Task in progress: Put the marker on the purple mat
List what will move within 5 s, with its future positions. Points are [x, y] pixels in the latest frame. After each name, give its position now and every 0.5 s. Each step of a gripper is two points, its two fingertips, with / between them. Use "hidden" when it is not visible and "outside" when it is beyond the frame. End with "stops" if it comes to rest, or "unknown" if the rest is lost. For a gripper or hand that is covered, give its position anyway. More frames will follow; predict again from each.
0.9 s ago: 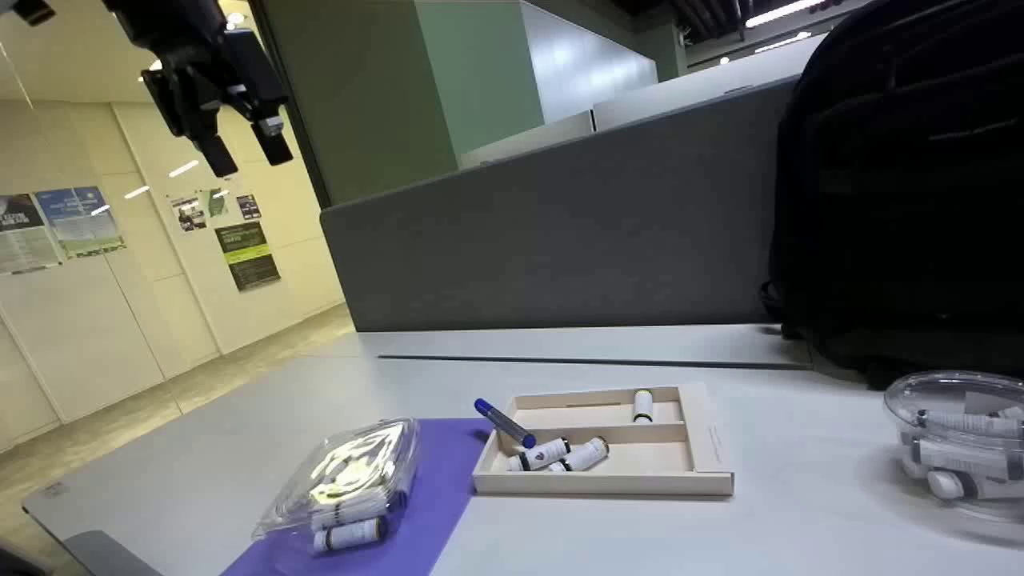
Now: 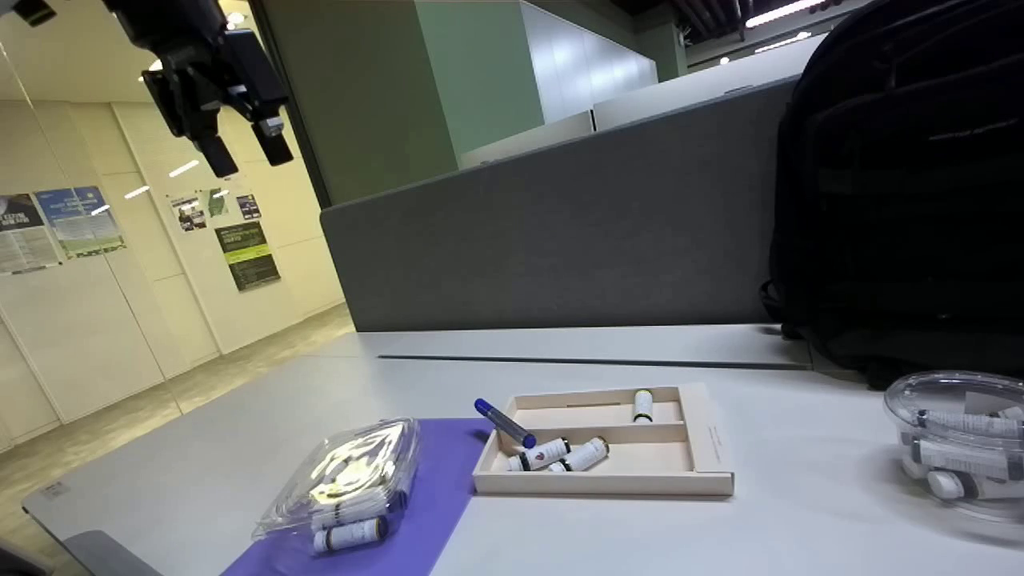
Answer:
gripper: [283, 160]/[231, 171] [326, 165]/[275, 176] [427, 248]/[366, 258] [444, 299]/[376, 303] [463, 294]/[397, 308] [518, 328]/[458, 355] [518, 385]/[456, 407] [532, 400]/[471, 422] [534, 405]/[476, 426] [518, 418]/[486, 430] [506, 416]/[494, 420]

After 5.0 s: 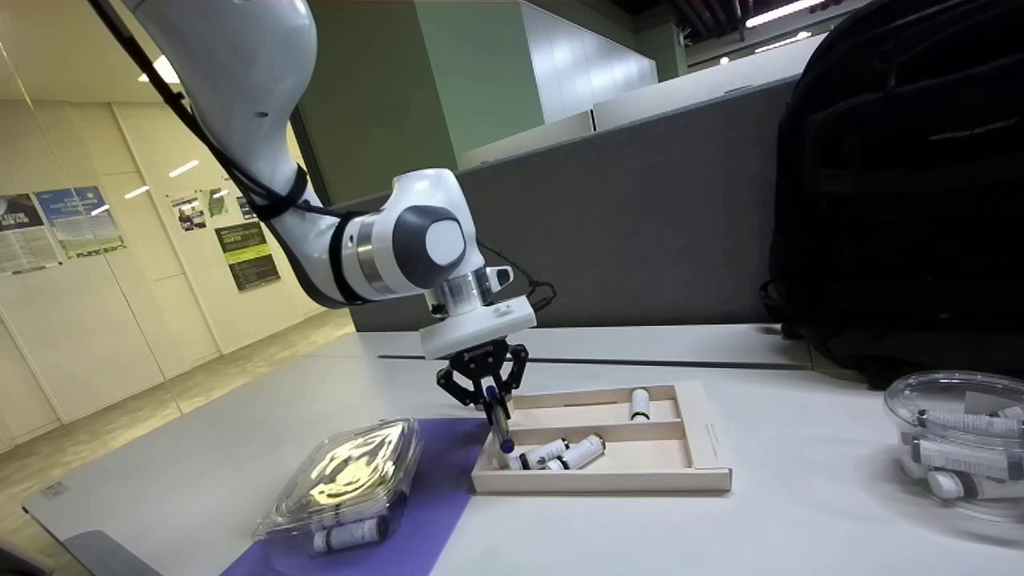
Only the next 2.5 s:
blue marker: [498, 418] [483, 387] [442, 397] [423, 421] [440, 436] [453, 443]
gripper: [506, 416]/[494, 420] [498, 381]/[485, 385] [452, 393]/[439, 397] [430, 412]/[418, 414] [437, 420]/[416, 424] [456, 399]/[408, 406]

